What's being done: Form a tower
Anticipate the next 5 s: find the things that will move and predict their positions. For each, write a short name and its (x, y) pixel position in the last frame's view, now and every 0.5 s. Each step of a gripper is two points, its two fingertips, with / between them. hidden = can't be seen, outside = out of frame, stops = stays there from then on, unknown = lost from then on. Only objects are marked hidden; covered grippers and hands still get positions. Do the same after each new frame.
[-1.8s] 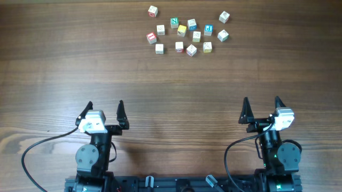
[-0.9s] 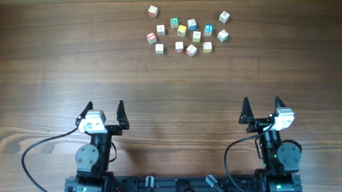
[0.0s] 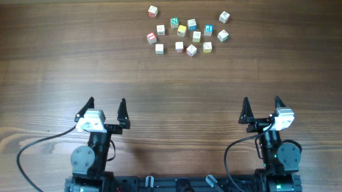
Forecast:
robot's left gripper: (94, 98)/(123, 99) (85, 56)/(118, 57) (110, 27)/(140, 30) (138, 33)/(164, 40) (143, 22)/(171, 30) (145, 20)/(173, 28) (151, 34)/(175, 41) (155, 41)/(175, 45) (152, 47)/(164, 46) (156, 49)/(161, 49) (175, 66)/(182, 66)

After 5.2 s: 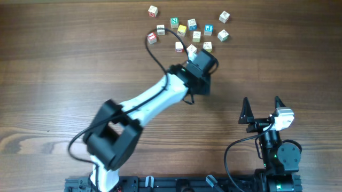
robot's left gripper: (196, 84)/(202, 85) (196, 89)/(208, 88) (195, 89)/(209, 88) (131, 51)/(160, 53) (105, 57)/(132, 43) (159, 39)/(184, 35) (165, 42)/(185, 43) (171, 45)/(178, 45) (190, 66)/(195, 65) (197, 79)/(203, 78) (201, 89)/(207, 88)
robot's right gripper: (246, 98)/(274, 97) (246, 98)/(274, 97) (246, 98)/(274, 97) (246, 98)/(274, 97) (236, 102)/(247, 101) (230, 104)/(239, 113) (235, 104)/(225, 127) (217, 95)/(226, 105) (254, 64)/(278, 73) (260, 70)/(284, 81) (260, 70)/(284, 81)

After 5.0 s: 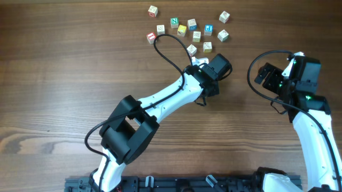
white block with red and blue sides: hidden hidden (203, 113) (201, 110) (199, 108) (198, 107) (198, 107) hidden hidden hidden (193, 109)
robot's left gripper: (201, 89)/(207, 88) (199, 90)/(208, 89) (191, 110)/(213, 98) (198, 119)/(208, 112) (197, 104)/(203, 103) (190, 94)/(205, 93) (191, 107)/(204, 105) (196, 101)/(199, 101) (199, 77)/(207, 77) (196, 86)/(204, 86) (197, 88)/(207, 89)

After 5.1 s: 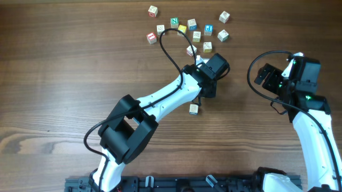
white block with red and blue sides: (193, 109) (194, 110) hidden hidden hidden hidden hidden hidden hidden (203, 89) (203, 89)
robot's left gripper: (198, 88)/(207, 89) (188, 106)/(201, 106) (196, 105)/(200, 104) (198, 84)/(205, 85) (198, 87)/(205, 88) (199, 88)/(209, 90) (199, 89)/(208, 91) (191, 89)/(215, 92) (178, 60)/(207, 60) (144, 41)/(175, 36) (141, 39)/(173, 34)

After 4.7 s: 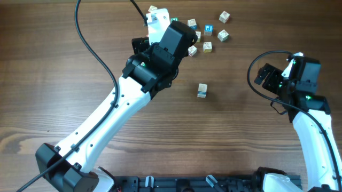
robot's left gripper: (143, 40)/(174, 35) (138, 37)/(169, 31) (98, 33)/(131, 19) (113, 22)/(145, 12) (155, 13)/(181, 13) (172, 32)/(190, 34) (180, 29)/(188, 30) (183, 13)/(191, 14) (200, 69)/(205, 71) (194, 76)/(200, 77) (186, 83)/(192, 83)
robot's right gripper: (260, 71)/(284, 82) (260, 71)/(284, 82) (260, 71)/(284, 82) (253, 70)/(261, 94) stops

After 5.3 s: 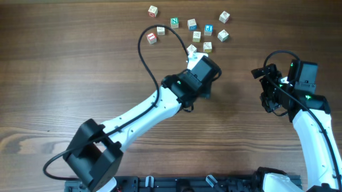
robot's left gripper: (196, 80)/(202, 81) (201, 87)/(207, 88) (202, 84)/(207, 85) (201, 84)/(208, 85) (200, 83)/(208, 85) (198, 83)/(209, 85) (192, 81)/(216, 86) (182, 67)/(208, 67) (188, 82)/(214, 86) (189, 88)/(211, 93) (191, 90)/(211, 95)

